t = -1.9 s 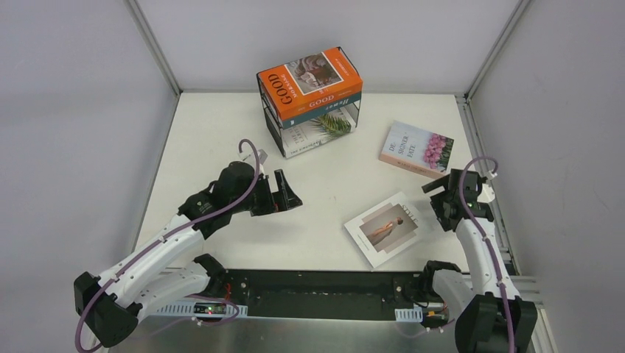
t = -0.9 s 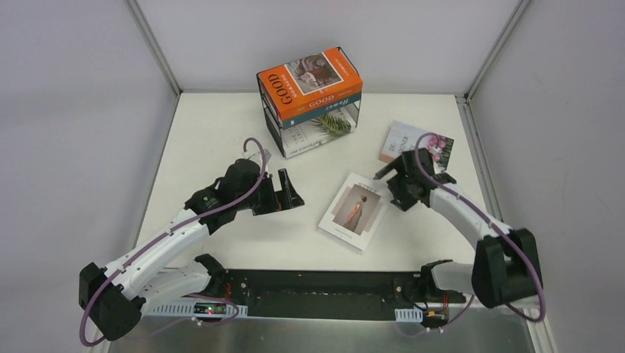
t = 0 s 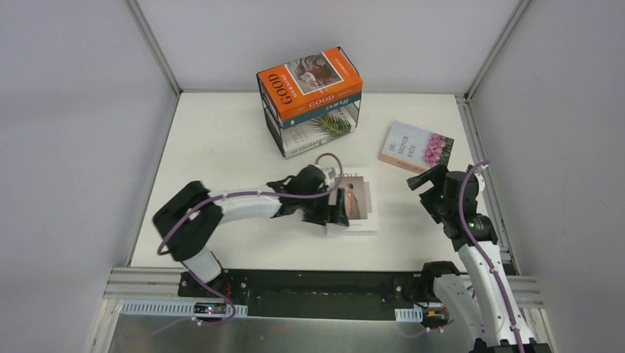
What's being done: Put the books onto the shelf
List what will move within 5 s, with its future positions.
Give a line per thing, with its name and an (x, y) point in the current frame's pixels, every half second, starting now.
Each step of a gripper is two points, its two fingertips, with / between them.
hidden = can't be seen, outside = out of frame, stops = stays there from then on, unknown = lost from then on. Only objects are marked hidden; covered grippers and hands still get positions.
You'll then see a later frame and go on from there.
white Style book: (351, 200) (378, 200) (376, 202) (366, 213) (361, 217) stops
robot's left gripper: (327, 222)/(350, 223) (351, 205)/(369, 210) (292, 204)/(314, 204) (276, 209)/(301, 209) (287, 205)/(314, 206) (321, 202)/(344, 204) (327, 234)/(348, 237) (307, 226)/(330, 229) (306, 204)/(321, 201) (322, 205)/(327, 203) (326, 202)/(326, 202)
robot's right gripper: (410, 180)/(426, 202) (407, 179)/(423, 201) (382, 144)/(399, 164) (340, 171)/(360, 184) (397, 163)/(416, 183) (395, 211)/(410, 234) (378, 184)/(395, 204) (388, 159)/(407, 178) (402, 198)/(420, 219) (395, 207)/(411, 229) (393, 208)/(409, 230)

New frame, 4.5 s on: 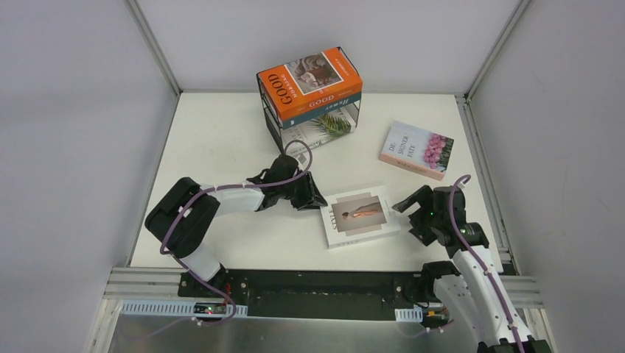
white Style book: (359, 216) (360, 215) (359, 211) (359, 206) (360, 203) (360, 200) (361, 197) (361, 187) (352, 174) (342, 157) (335, 141)
robot's left gripper: (322, 205)/(327, 203) (326, 202)/(326, 202) (323, 195)/(323, 195) (324, 193)/(324, 193) (324, 194)/(324, 194) (325, 193)/(325, 193) (324, 194)/(325, 193) (316, 204)/(328, 190) (281, 180)/(299, 170) (248, 184)/(267, 172) (243, 188)/(262, 177)
robot's right gripper: (395, 207)/(411, 229) (393, 208)/(408, 230) (390, 207)/(401, 231) (379, 216)/(384, 240) (372, 207)/(374, 231) (377, 198)/(377, 212) (374, 199)/(374, 210) (374, 193)/(375, 202) (370, 179)/(372, 187) (355, 149)/(357, 157) (349, 145)/(350, 153)

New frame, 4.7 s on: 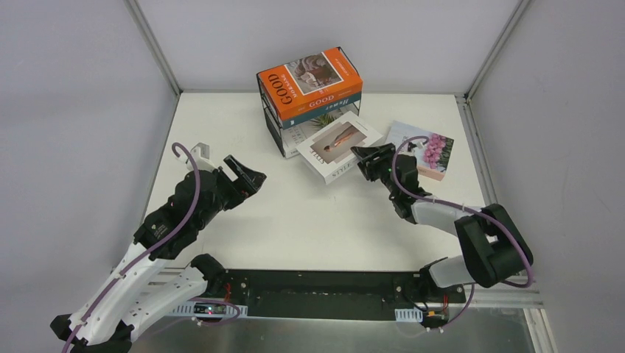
white Style book: (339, 146) (331, 136) (323, 125) (318, 119) (320, 122) (321, 124) (321, 124) (321, 124) (319, 121) (316, 117) (314, 115)
robot's left gripper: (245, 186)/(264, 175) (242, 189)/(262, 178) (239, 189)/(258, 177) (230, 196)/(248, 184) stops
robot's right gripper: (353, 148)/(355, 156) (344, 140)/(346, 149) (336, 129)/(337, 138) (331, 115)/(333, 130) (329, 128)/(333, 147) (326, 132)/(334, 153) (346, 153)/(355, 164) (356, 142)/(358, 145) (333, 139)/(335, 141) (322, 141)/(325, 143) (315, 141)/(318, 144)

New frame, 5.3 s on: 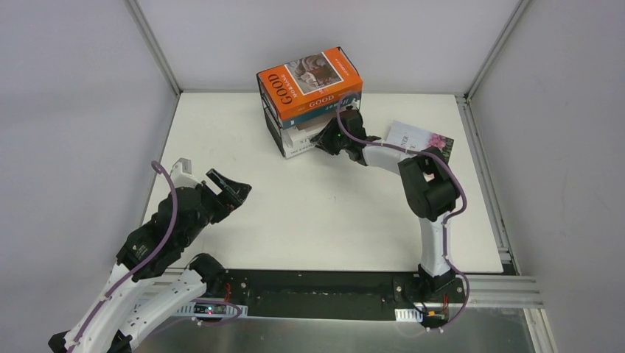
book with pink flowers: (417, 149) (417, 149) (417, 149) (410, 159) (383, 196) (370, 213) (369, 214) (363, 214) (358, 212) (351, 211) (342, 208)
robot's left gripper: (232, 198)/(249, 186) (253, 199)/(277, 192) (262, 193)/(285, 189) (255, 199)/(279, 194) (258, 201)/(284, 195) (265, 200)/(290, 194) (302, 207)/(327, 207) (334, 216)/(348, 214) (340, 219)/(340, 219) (327, 207)/(327, 207) (324, 203)/(324, 203)
robot's right gripper: (312, 141)/(317, 144) (386, 136)/(397, 148) (426, 113)/(435, 127) (414, 120)/(424, 135) (368, 160)/(382, 172) (336, 183)/(353, 188) (401, 187)/(417, 203) (379, 206)/(391, 222) (374, 201)/(384, 218) (370, 200)/(381, 219) (364, 199)/(370, 220)

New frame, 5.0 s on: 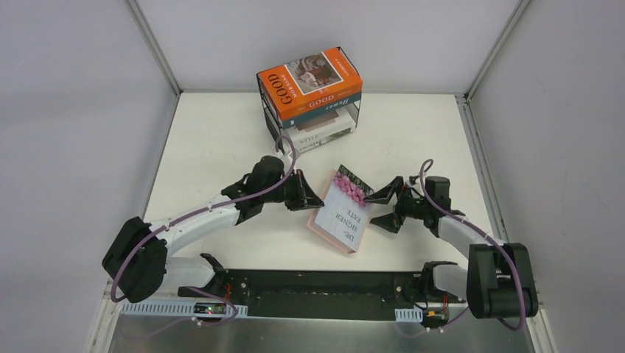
book with pink flowers: (342, 209) (348, 205) (350, 205) (348, 199) (348, 187) (343, 181) (338, 174) (334, 158) (332, 149) (332, 137) (326, 129)
robot's left gripper: (324, 203)/(324, 203) (325, 202)/(325, 202) (326, 201)/(326, 200) (323, 197)/(323, 197) (307, 194)/(324, 180) (261, 182)/(286, 173) (240, 181)/(265, 171) (237, 183)/(263, 172) (236, 184)/(261, 173) (232, 187)/(257, 176) (224, 193)/(248, 182)
robot's right gripper: (364, 199)/(370, 219) (365, 207)/(374, 227) (365, 200)/(366, 216) (365, 195)/(363, 202) (367, 183)/(365, 190) (362, 171)/(364, 177) (355, 169)/(356, 176) (351, 156)/(352, 163) (348, 149)/(348, 156) (347, 135)/(347, 142) (339, 127)/(340, 135)

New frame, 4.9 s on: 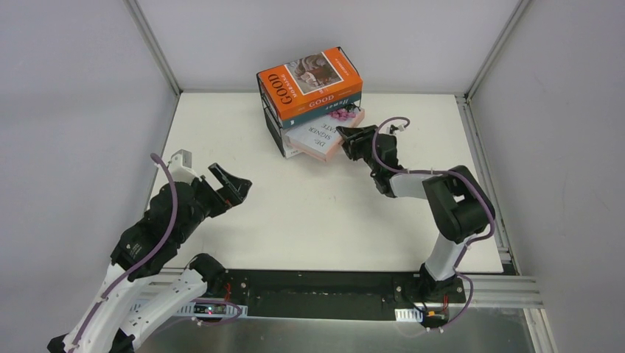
book with pink flowers: (326, 130) (325, 126) (324, 130) (324, 131) (324, 131) (322, 125) (318, 117) (315, 112) stops
robot's right gripper: (339, 129)/(340, 136) (338, 126)/(339, 133) (332, 127)/(335, 145) (325, 131)/(330, 152) (325, 135)/(333, 155) (320, 135)/(330, 153) (304, 123)/(314, 140) (323, 142)/(334, 150) (330, 135)/(337, 140) (326, 129)/(333, 133) (341, 129)/(348, 134)

